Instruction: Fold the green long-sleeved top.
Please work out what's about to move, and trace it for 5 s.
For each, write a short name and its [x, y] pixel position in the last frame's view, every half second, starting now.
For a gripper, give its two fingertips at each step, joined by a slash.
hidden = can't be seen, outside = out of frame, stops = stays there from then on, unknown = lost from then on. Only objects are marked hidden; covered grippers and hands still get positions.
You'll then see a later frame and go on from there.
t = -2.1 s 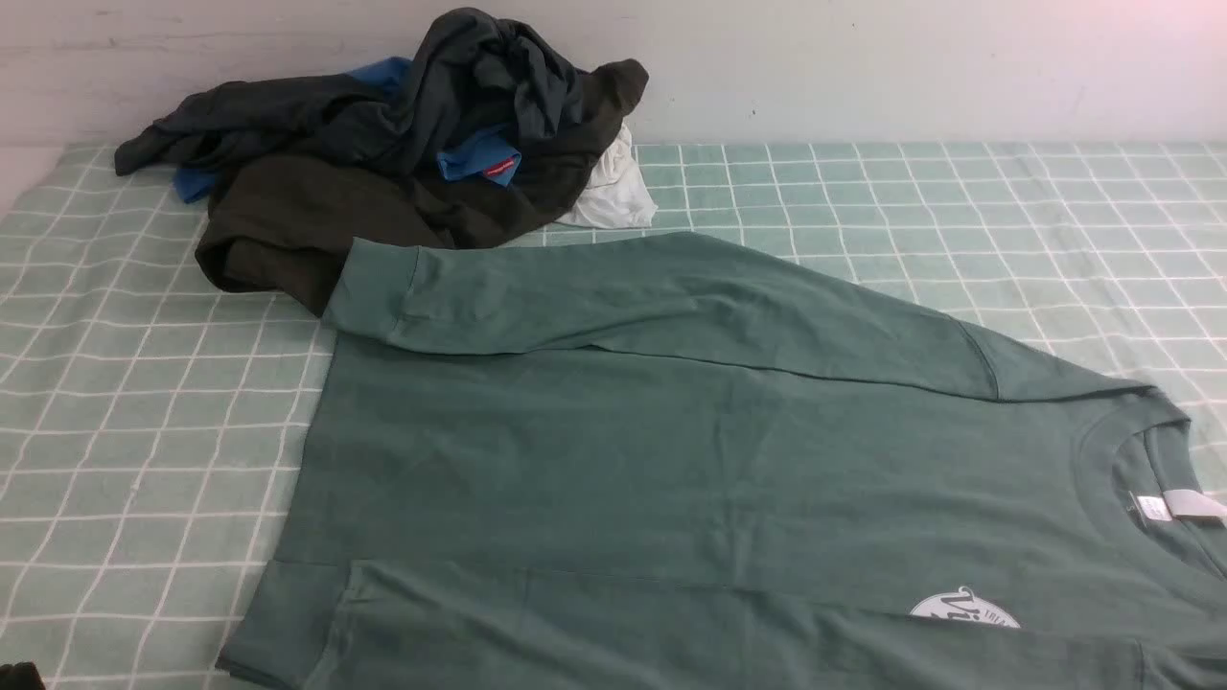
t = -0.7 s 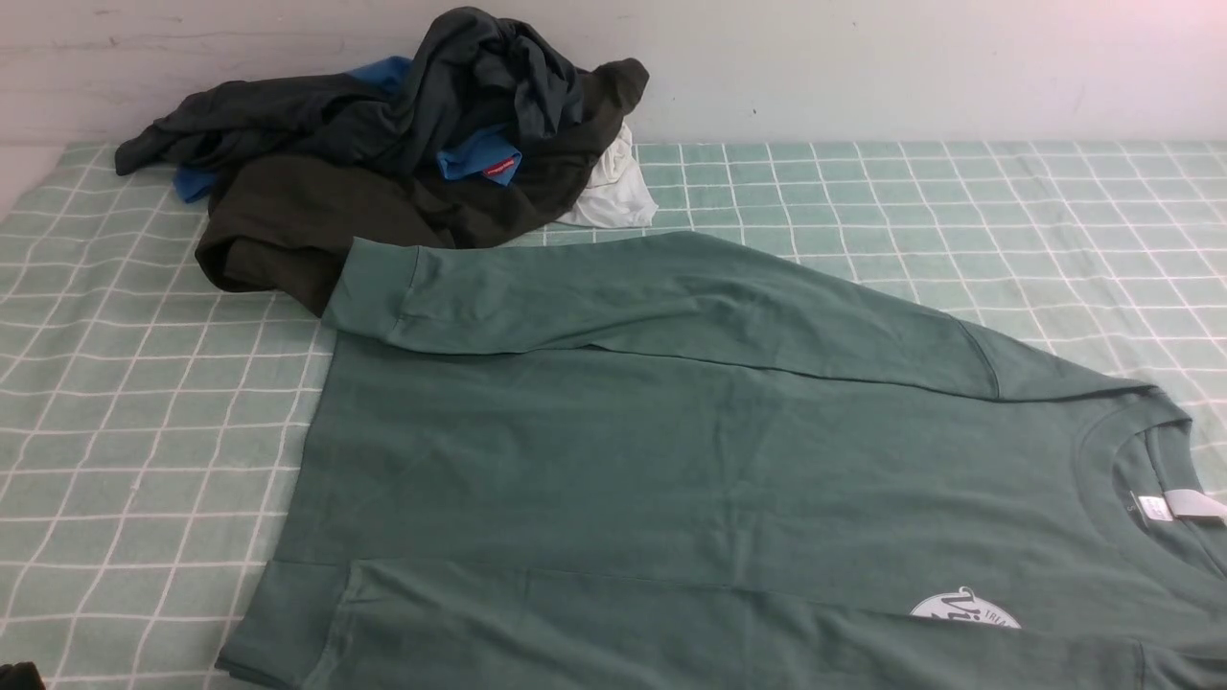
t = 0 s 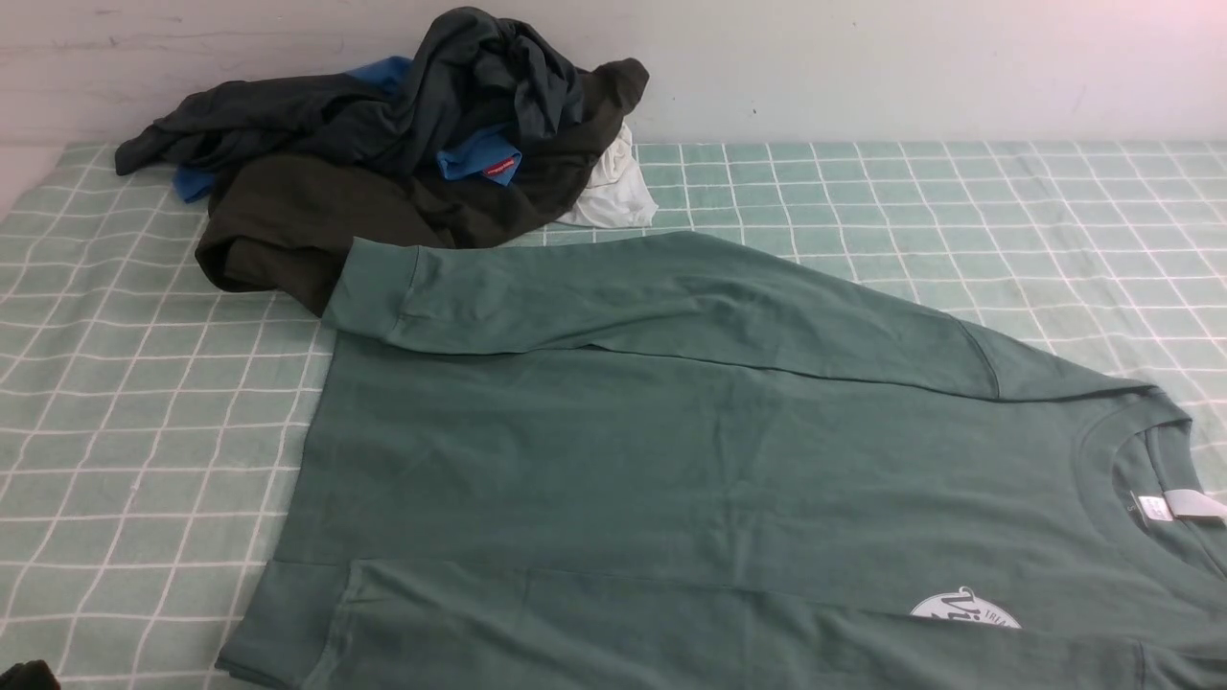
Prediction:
robot's left gripper: [34, 686]/[34, 686] [106, 639]/[106, 639] [94, 597]/[94, 597] outside [239, 544]/[269, 572] [334, 547]/[376, 592] [364, 586]/[374, 596] [423, 448]/[426, 451] [440, 330]/[443, 333] [397, 365]/[443, 393] [285, 297]/[353, 309]
robot's right gripper: outside outside outside outside [1151, 659]/[1151, 659] [1144, 646]/[1144, 646] [1142, 641]/[1142, 641] [1142, 641]/[1142, 641] [1158, 636]/[1158, 636] [1168, 620]/[1168, 620] [1098, 475]/[1098, 475]

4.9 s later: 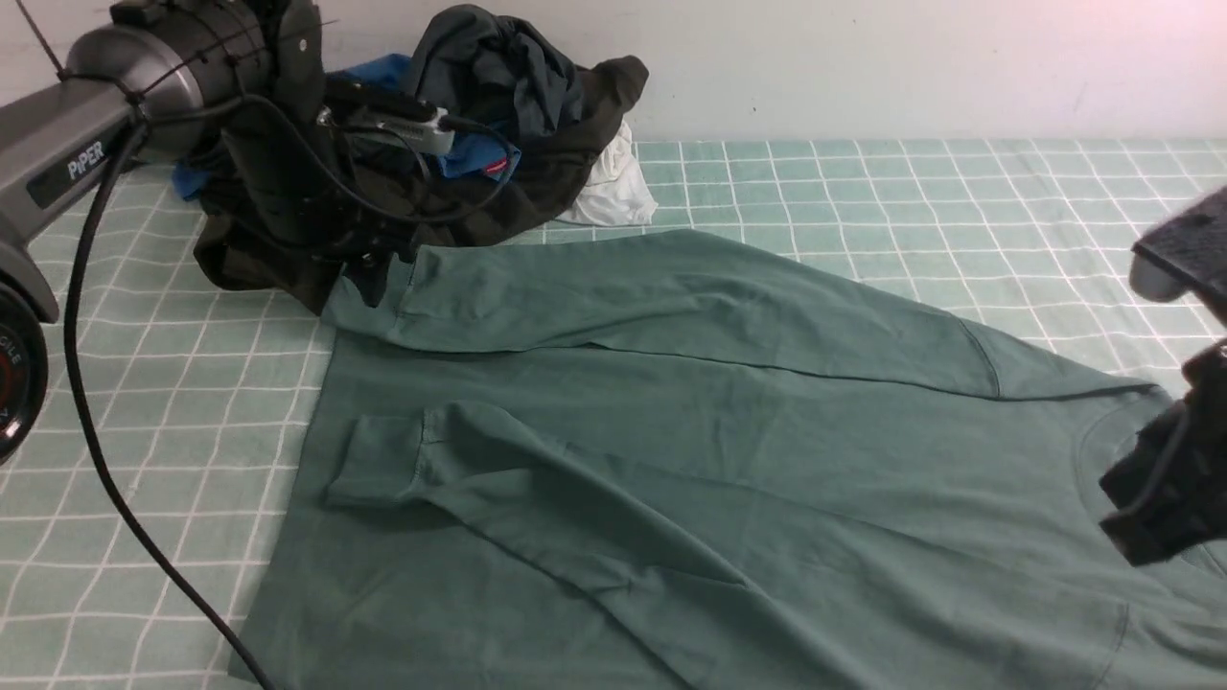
robot's left gripper: [303, 276]/[371, 294] [318, 336]/[380, 333] [351, 321]/[366, 320] [355, 299]/[359, 299] [342, 291]/[379, 289] [372, 293]/[375, 293] [465, 142]/[467, 141] [391, 338]/[394, 337] [368, 529]/[371, 528] [308, 585]/[347, 590] [305, 652]/outside
robot's right gripper: [1130, 493]/[1130, 493] [1070, 484]/[1070, 484] [1072, 483]/[1072, 483] [1070, 480]/[1070, 480] [1068, 477]/[1068, 477] [1067, 474]/[1067, 474] [1119, 444]/[1119, 444] [1111, 457]/[1111, 457] [1129, 518]/[1129, 518] [1106, 536]/[1107, 536] [1079, 655]/[1085, 645]

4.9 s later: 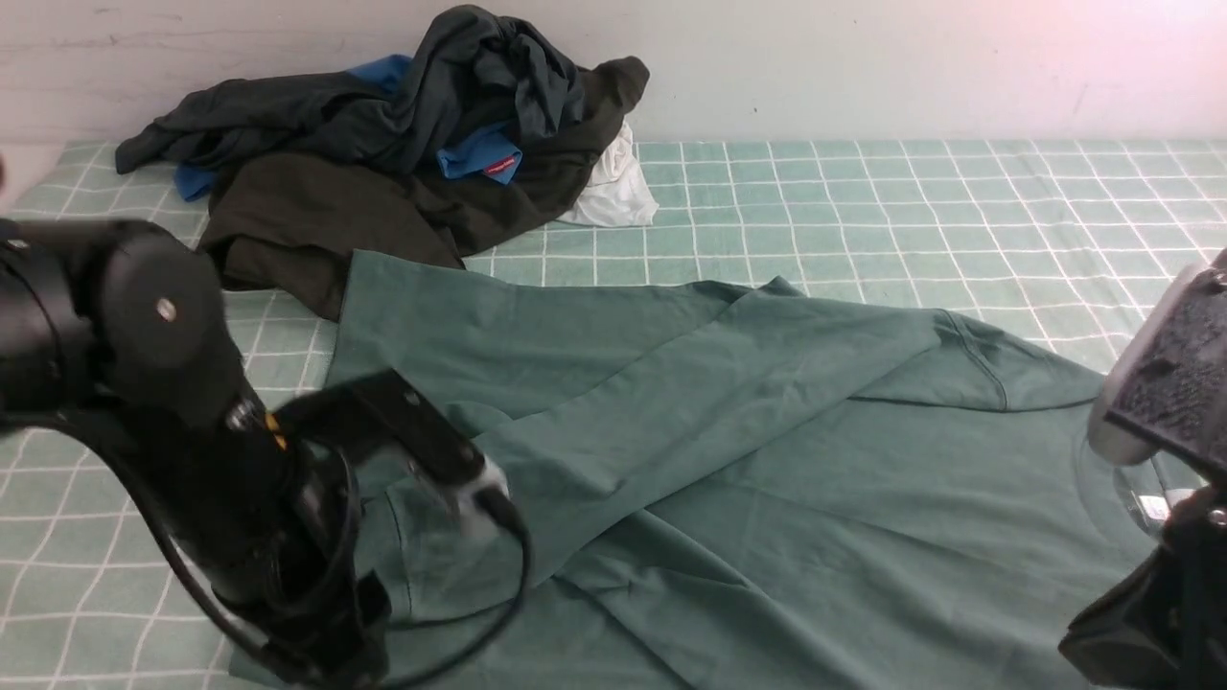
robot's left gripper: [328, 616]/[360, 664] [326, 650]/outside [246, 660]/outside [199, 613]/[246, 667] [206, 598]/[254, 652] [206, 599]/[254, 652] [208, 600]/[255, 653] outside outside outside outside
robot's right gripper: [1086, 648]/[1091, 639] [1076, 662]/[1084, 645] outside outside outside outside outside outside outside outside outside

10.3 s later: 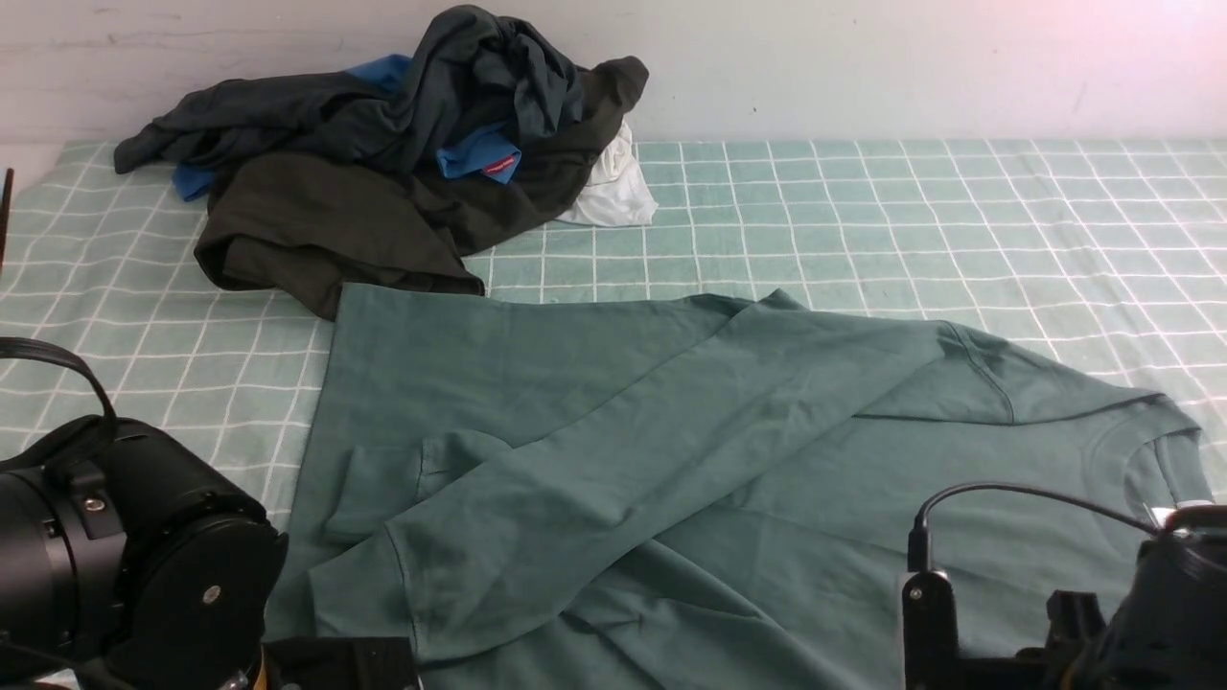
green long-sleeved top: [713, 527] [713, 527] [709, 514] [702, 496] [695, 473] [688, 451] [686, 447] [686, 446] [687, 432] [690, 378] [694, 360]
robot's left gripper: outside outside outside [282, 420]/[284, 423] [356, 344]/[358, 346] [371, 536]/[372, 538] [415, 525]/[434, 570] [430, 578]/[434, 591] [420, 463]/[420, 463] [362, 220]/[362, 220] [385, 207]/[386, 207]
robot's right gripper: outside outside outside [1009, 438]/[1010, 432] [945, 297]/[947, 293] [934, 306]/[936, 302] [916, 306]/[918, 302] [915, 306]/[917, 302] [920, 303]/[922, 300] [919, 285]/[921, 281] [899, 284]/[902, 281]

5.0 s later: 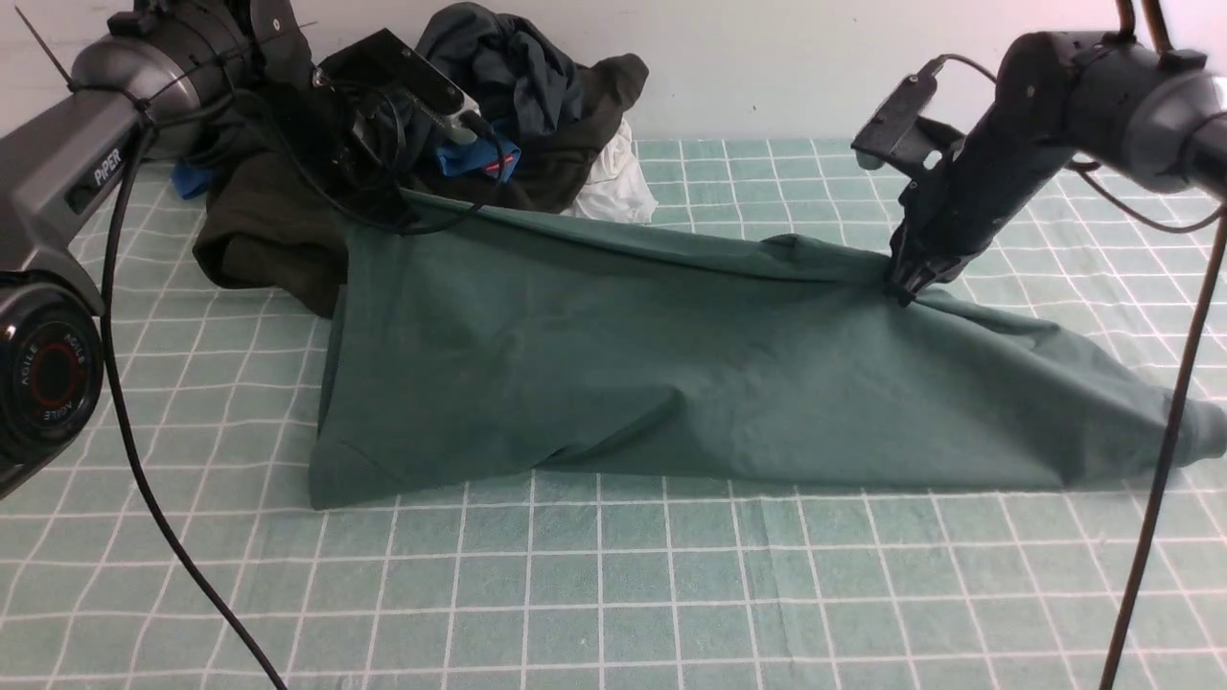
green long-sleeved top: [694, 360] [699, 373] [704, 385] stops
robot's left gripper: [385, 207]/[386, 207] [358, 198]/[383, 216] [452, 305]/[462, 310] [373, 458]/[373, 458] [317, 373]/[317, 373] [418, 391]/[418, 391] [332, 427]/[332, 427] [332, 427]/[332, 427] [401, 392]/[401, 392] stops
robot's right gripper: [899, 284]/[902, 281] [870, 269]/[892, 254] [801, 268]/[834, 256] [961, 458]/[999, 450] [1142, 397]/[1190, 397] [1003, 356]/[1046, 350] [750, 326]/[786, 312] [890, 209]/[930, 208] [1133, 299]/[1179, 299] [1145, 424]/[1210, 433] [1099, 442]/[1151, 445]

